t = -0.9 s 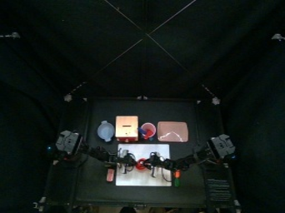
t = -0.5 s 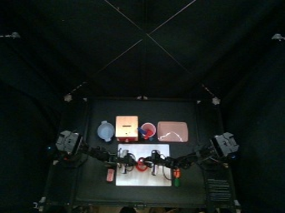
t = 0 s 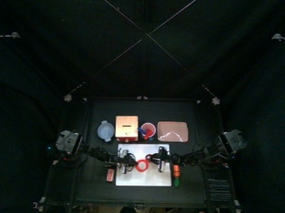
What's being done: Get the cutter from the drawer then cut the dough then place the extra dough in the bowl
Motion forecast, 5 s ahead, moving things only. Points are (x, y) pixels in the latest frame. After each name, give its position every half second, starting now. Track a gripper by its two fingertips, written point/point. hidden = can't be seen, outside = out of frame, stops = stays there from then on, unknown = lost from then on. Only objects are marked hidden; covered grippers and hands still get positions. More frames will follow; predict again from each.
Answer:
red dough ring: (142, 165) (142, 165) (142, 165) (142, 165) (142, 165) (142, 165) (141, 165) (137, 161) (123, 150) (111, 138) (107, 132)
left gripper: (138, 165)/(138, 163) (138, 165)/(138, 162) (140, 165)/(139, 161) (143, 165)/(142, 160) (144, 165)/(143, 160) (144, 163)/(143, 160) (143, 162)/(142, 160) (137, 159)/(137, 157) (122, 148)/(122, 147) (110, 137)/(110, 136) (106, 131)/(106, 129)

